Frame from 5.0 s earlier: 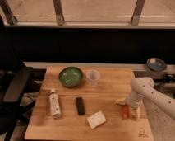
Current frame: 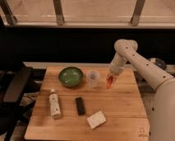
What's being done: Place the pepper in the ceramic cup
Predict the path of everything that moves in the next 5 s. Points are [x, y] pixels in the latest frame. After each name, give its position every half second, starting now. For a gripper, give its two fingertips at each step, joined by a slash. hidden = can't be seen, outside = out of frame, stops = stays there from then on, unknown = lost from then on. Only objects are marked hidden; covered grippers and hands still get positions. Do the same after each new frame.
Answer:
red pepper: [110, 82] [108, 81] [107, 80] [105, 79] [104, 78] [102, 77] [101, 76] [99, 75] [97, 74] [96, 73] [94, 72]
robot's right gripper: [111, 83]/[107, 82] [106, 81]/[102, 80] [104, 81]/[100, 79] [102, 80]/[98, 78] [100, 78]/[97, 77] [99, 77]/[95, 76] [98, 76]/[94, 75] [96, 75]/[92, 74] [96, 75]/[92, 74] stops

